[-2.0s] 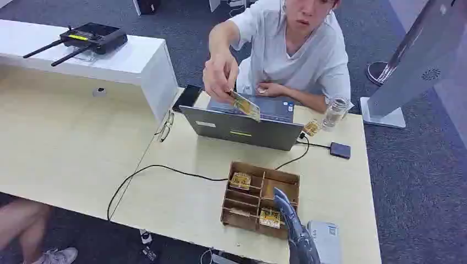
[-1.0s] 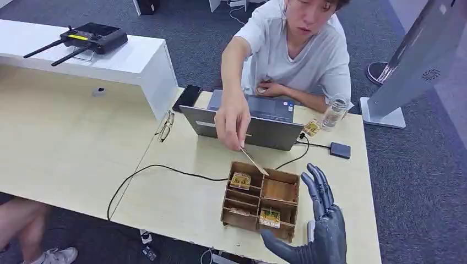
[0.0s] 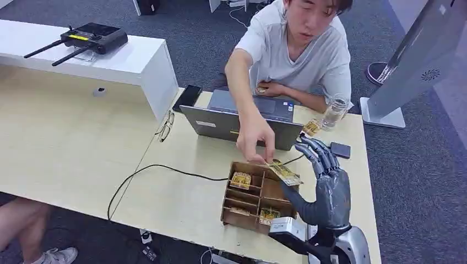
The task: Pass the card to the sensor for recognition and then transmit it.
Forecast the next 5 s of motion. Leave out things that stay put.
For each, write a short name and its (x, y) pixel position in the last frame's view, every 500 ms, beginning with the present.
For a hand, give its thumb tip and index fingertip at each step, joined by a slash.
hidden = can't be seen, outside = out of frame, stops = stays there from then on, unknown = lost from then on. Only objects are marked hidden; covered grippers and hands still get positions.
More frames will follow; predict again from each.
yellow printed card: (285, 173) (285, 166) (279, 173) (280, 207) (287, 220) (295, 228) (303, 235) (307, 238) (308, 238) (313, 238) (319, 238)
robot hand: (282, 183)/(296, 145) (293, 172)/(290, 166) (287, 175)/(285, 170) (294, 206)/(291, 199) (301, 218)/(297, 210) (308, 225)/(304, 217) (315, 232)/(311, 224) (318, 234)/(315, 226) (319, 234)/(318, 226) (323, 235)/(323, 227) (329, 235)/(329, 227)
human hand on the left: (270, 160)/(264, 164) (273, 158)/(269, 163) (263, 70)/(256, 75) (267, 79)/(257, 89) (268, 80)/(257, 92) (268, 81)/(257, 92) (268, 81)/(257, 93) (270, 73)/(257, 88) (270, 78)/(259, 91) (270, 73)/(257, 85) (271, 80)/(259, 91)

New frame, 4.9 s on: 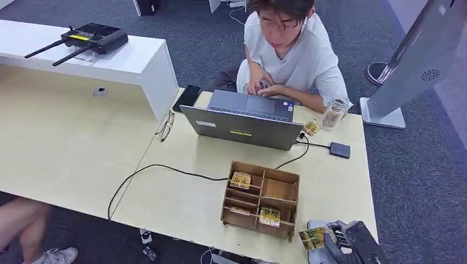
yellow printed card: (317, 238) (326, 237) (328, 237) (327, 238) (326, 240) (325, 240) (325, 239) (325, 233) (325, 219) (329, 209) (336, 200)
robot hand: (327, 235)/(327, 227) (335, 234)/(336, 226) (336, 233)/(339, 226) (335, 236)/(338, 228) (334, 238)/(338, 230) (334, 238)/(338, 230) (334, 238)/(337, 230) (333, 231)/(337, 224) (335, 218)/(335, 211) (339, 210)/(338, 202) (348, 203)/(345, 195)
human hand on the left: (271, 81)/(260, 92) (271, 76)/(257, 90) (271, 81)/(260, 92) (271, 76)/(259, 88) (271, 72)/(258, 85) (271, 74)/(260, 87) (271, 79)/(261, 90) (273, 75)/(260, 88) (273, 77)/(260, 90) (265, 70)/(254, 75) (281, 107)/(272, 114)

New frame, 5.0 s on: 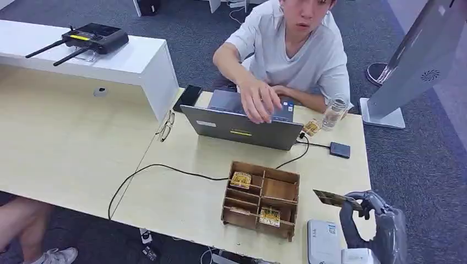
yellow printed card: (336, 200) (346, 187) (320, 171) (295, 155) (273, 96) hidden hidden hidden hidden hidden hidden
robot hand: (348, 203)/(345, 195) (358, 190)/(353, 185) (333, 182)/(335, 168) (309, 173)/(317, 152) (295, 184)/(326, 145) (285, 212)/(332, 157) (311, 224)/(334, 172) (332, 227)/(336, 180) (334, 231)/(338, 183) (321, 243)/(332, 182) (302, 233)/(318, 164)
human hand on the left: (281, 107)/(272, 114) (317, 149)/(304, 171) (307, 150)/(301, 166) (297, 152)/(299, 160) (276, 94)/(275, 100) (270, 78)/(266, 83) (268, 90)/(262, 97) (264, 95)/(257, 102) stops

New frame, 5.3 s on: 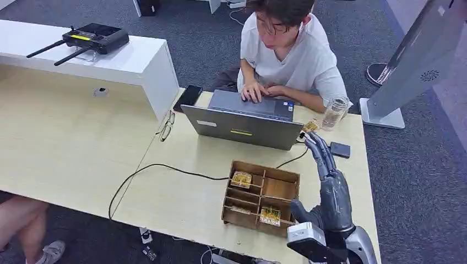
robot hand: (294, 201)/(306, 141) (282, 174)/(293, 118) (271, 162)/(280, 106) (264, 180)/(273, 123) (258, 198)/(266, 140) (255, 214)/(274, 157) (252, 230)/(282, 174) (258, 230)/(279, 178) (264, 230)/(276, 181) (265, 227)/(273, 180) (266, 224)/(273, 178)

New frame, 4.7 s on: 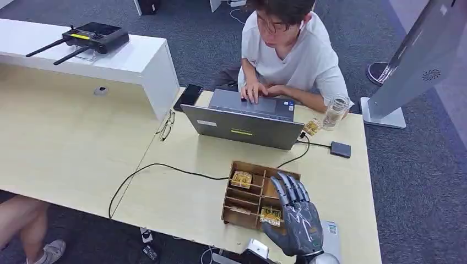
robot hand: (265, 225)/(272, 178) (266, 223)/(273, 179) (268, 221)/(274, 177) (269, 218)/(274, 179) (269, 214)/(273, 182) (270, 211)/(273, 185) (272, 207)/(273, 190) (274, 204)/(273, 196) (269, 214)/(274, 178) (262, 218)/(270, 172) (257, 230)/(264, 182)
human hand on the left: (267, 93)/(256, 102) (266, 94)/(255, 102) (267, 93)/(258, 103) (269, 93)/(262, 102) (267, 93)/(259, 101) (266, 92)/(256, 101) (266, 89)/(257, 98) (268, 85)/(259, 93) (269, 81)/(259, 90) (267, 80)/(256, 90) (266, 78)/(254, 89)

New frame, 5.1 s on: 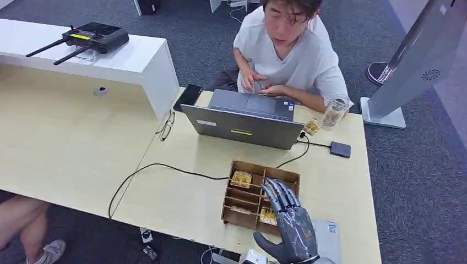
yellow card pack: (274, 190) (274, 190) (274, 190) (274, 190) (274, 190) (274, 190) (274, 190) (275, 190) (278, 191) (285, 200) hidden
robot hand: (256, 233)/(263, 185) (242, 238)/(247, 190) (241, 234)/(243, 186) (241, 232)/(241, 188) (242, 231)/(241, 192) (243, 231)/(240, 195) (243, 231)/(239, 195) (243, 231)/(239, 197) (245, 228)/(241, 203) (246, 218)/(244, 208) (249, 208)/(247, 200)
human hand on the left: (266, 78)/(253, 89) (268, 82)/(257, 92) (271, 83)/(258, 92) (272, 84)/(259, 93) (272, 85)/(258, 93) (271, 85)/(258, 93) (271, 85)/(258, 93) (271, 85)/(258, 93) (271, 85)/(258, 93) (271, 85)/(257, 93) (271, 82)/(255, 93)

